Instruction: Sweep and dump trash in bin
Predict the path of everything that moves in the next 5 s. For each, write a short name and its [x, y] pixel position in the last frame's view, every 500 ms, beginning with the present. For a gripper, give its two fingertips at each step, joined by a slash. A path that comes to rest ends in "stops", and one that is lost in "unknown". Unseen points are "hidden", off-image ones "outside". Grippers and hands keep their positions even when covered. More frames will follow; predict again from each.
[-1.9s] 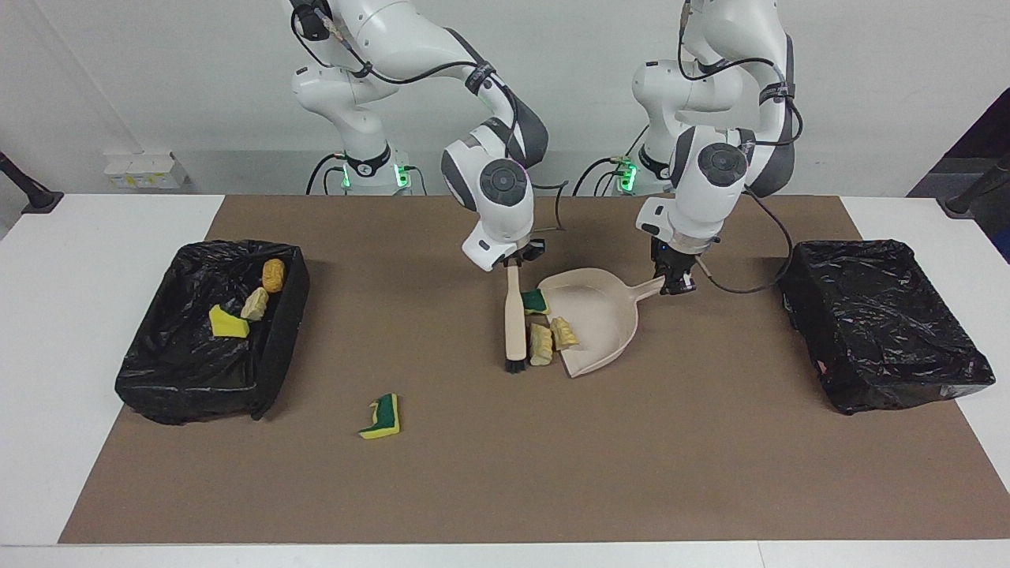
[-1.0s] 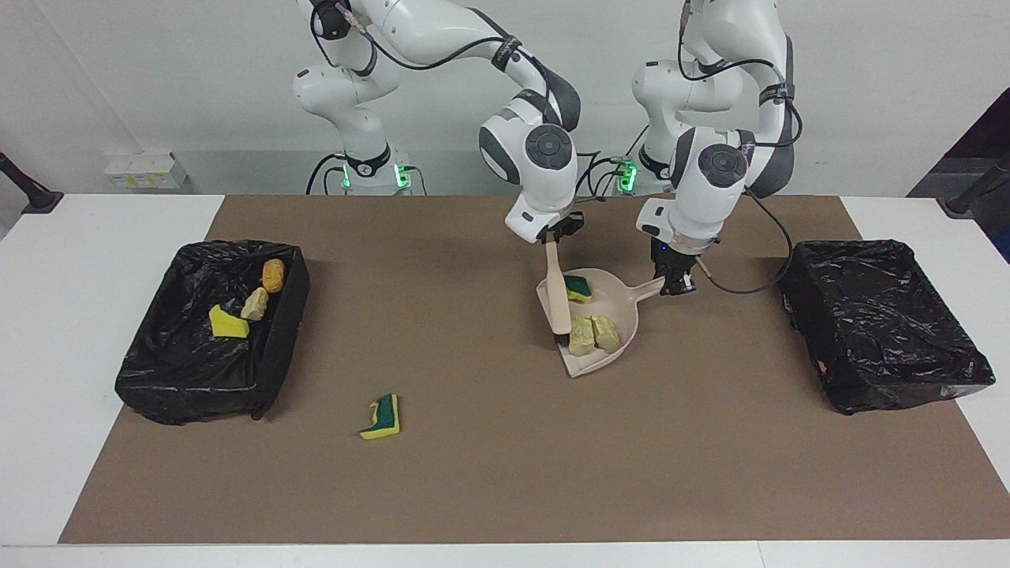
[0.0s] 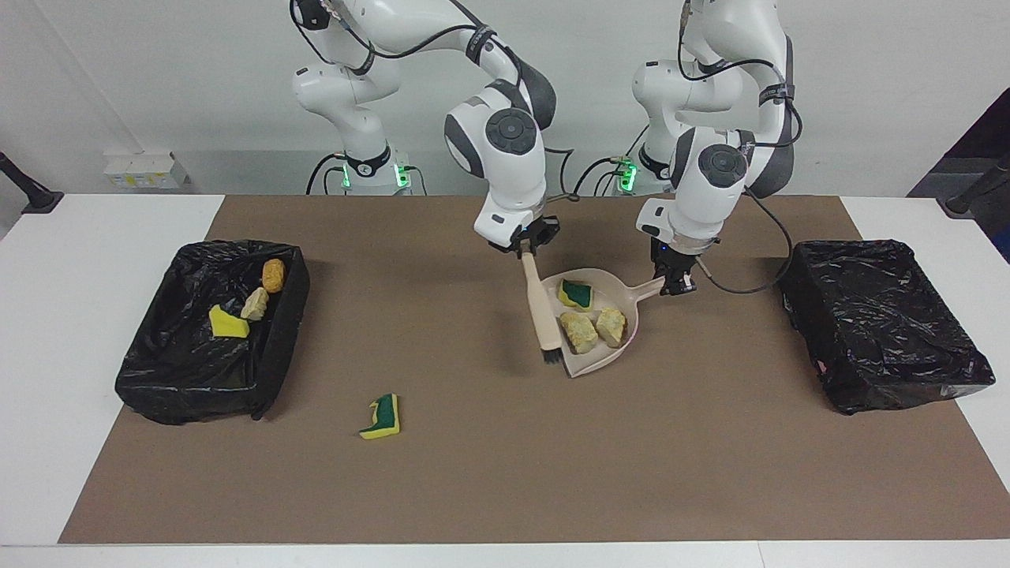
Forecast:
beige hand brush: [540, 305] [399, 386] [337, 427] [376, 420] [476, 375] [538, 328] [577, 304] [575, 294] [562, 281] [546, 269] [549, 249]
beige dustpan: [592, 317] [592, 317] [592, 317] [592, 317] [592, 317] [592, 317] [592, 317] [592, 317] [592, 320] [630, 318] [715, 319]
green and yellow sponge: [574, 293] [574, 293] [574, 293] [574, 293] [574, 293] [576, 293] [589, 290] [588, 288] [581, 295] [610, 293] [682, 297]
green and yellow sponge: [380, 417] [380, 417] [355, 421] [388, 409] [486, 367] [548, 318] [586, 301] [588, 299] [582, 308] [617, 307] [695, 310]
piece of bread: [579, 331] [579, 331] [579, 331] [579, 331] [579, 331] [583, 329] [606, 316] [604, 322] [599, 326] [638, 323] [726, 323]
piece of bread: [611, 327] [611, 327] [611, 327] [611, 327] [611, 327] [612, 326] [623, 322] [622, 327] [622, 328] [663, 323] [751, 319]
left gripper: [519, 254]/[533, 251] [385, 327]/[400, 324] [324, 367]/[340, 365] [363, 361]/[378, 359] [458, 321]/[472, 318] [518, 281]/[531, 278] [562, 256]/[574, 254] [559, 244]/[572, 242] [548, 229]/[561, 228] [533, 219]/[546, 217] [538, 204]/[551, 204]
right gripper: [660, 282]/[671, 292] [660, 282]/[671, 292] [660, 282]/[671, 292] [660, 282]/[671, 292] [660, 282]/[671, 292] [660, 282]/[671, 292] [660, 282]/[671, 292] [660, 282]/[671, 292] [660, 282]/[671, 292] [695, 270]/[707, 281] [773, 252]/[789, 262]

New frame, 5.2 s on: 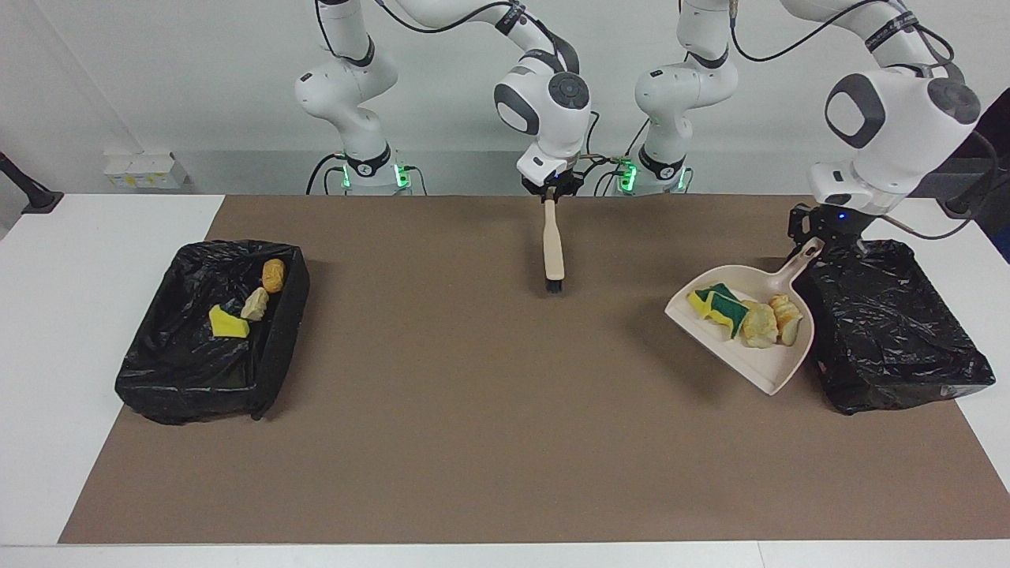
beige dustpan: [746, 320] [841, 299] [924, 274] [964, 272] [959, 275] [961, 276] [975, 281] [957, 301] [851, 322] [704, 334] [615, 351]
green and yellow sponge: [709, 300] [794, 282] [872, 266] [906, 267] [891, 268] [852, 281] [840, 284] stops
green and yellow sponge: [724, 312] [817, 293] [895, 274] [927, 275] [905, 277] [864, 294] [852, 298] stops
piece of bread: [759, 323] [855, 302] [938, 279] [967, 279] [938, 283] [886, 311] [870, 320] stops
piece of bread: [784, 319] [880, 295] [961, 267] [994, 267] [978, 277] [919, 301] [904, 320] hidden hidden [906, 327] [906, 327]
left gripper: [543, 199]/[555, 199] [538, 204]/[551, 204] [537, 205]/[550, 205] [534, 211]/[556, 211] [525, 230]/[569, 230] [425, 267]/[473, 277] [312, 247]/[365, 260] [250, 219]/[310, 231] [236, 211]/[298, 223] stops
right gripper: [802, 246]/[819, 256] [884, 221]/[903, 230] [934, 197]/[955, 207] outside outside outside outside [993, 234]/[1008, 245] [882, 239]/[901, 247] [710, 246]/[733, 249] [616, 269]/[636, 271]

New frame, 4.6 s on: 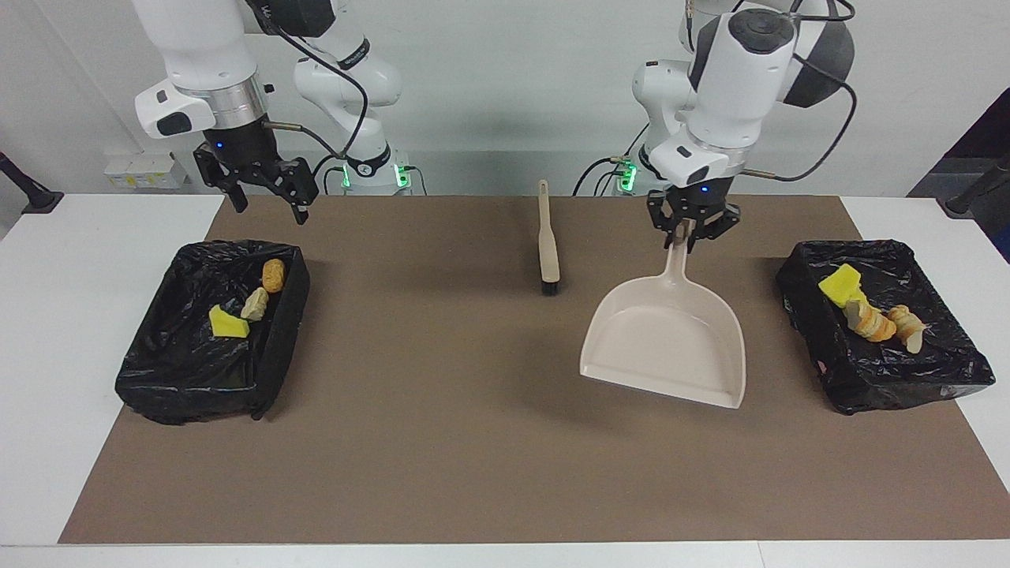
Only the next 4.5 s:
beige dustpan: [666, 331] [594, 359] [548, 374] stops
right gripper: [668, 245]/[690, 248] [595, 279]/[614, 281] [548, 299]/[565, 301] [544, 299]/[567, 301] [554, 301]/[591, 304] [612, 296]/[662, 296] [697, 268]/[752, 272] [746, 243]/[808, 248] [769, 199]/[830, 205] [778, 191]/[840, 197]

